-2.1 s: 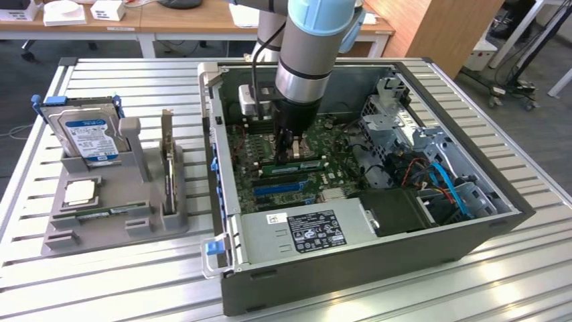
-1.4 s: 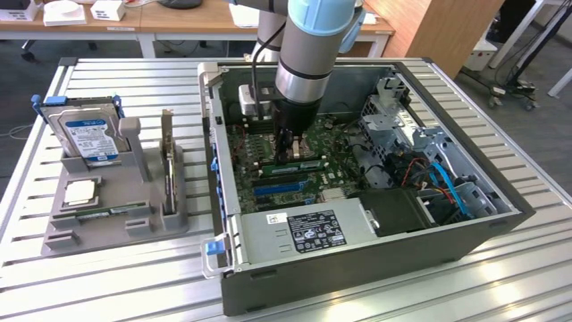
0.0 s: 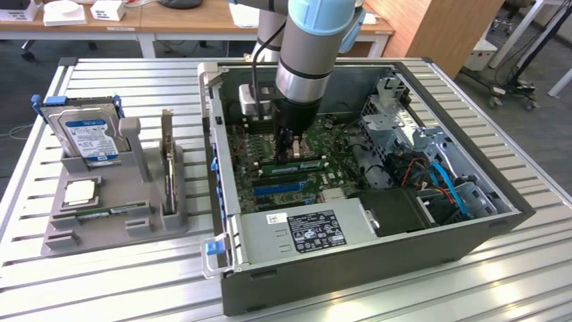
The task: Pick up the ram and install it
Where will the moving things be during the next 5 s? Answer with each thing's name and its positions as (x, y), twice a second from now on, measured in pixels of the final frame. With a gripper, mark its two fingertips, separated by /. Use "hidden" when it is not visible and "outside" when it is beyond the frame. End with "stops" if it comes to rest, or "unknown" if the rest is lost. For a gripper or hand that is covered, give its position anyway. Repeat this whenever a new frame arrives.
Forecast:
gripper: (280, 163)/(280, 163) (280, 161)/(280, 161) (281, 158)/(281, 158) (281, 155)/(281, 155) (282, 151)/(282, 152) (282, 149)/(282, 149) (283, 147)/(283, 147) (283, 147)/(283, 147) (285, 147)/(285, 147) (289, 147)/(289, 147) (293, 146)/(293, 146)

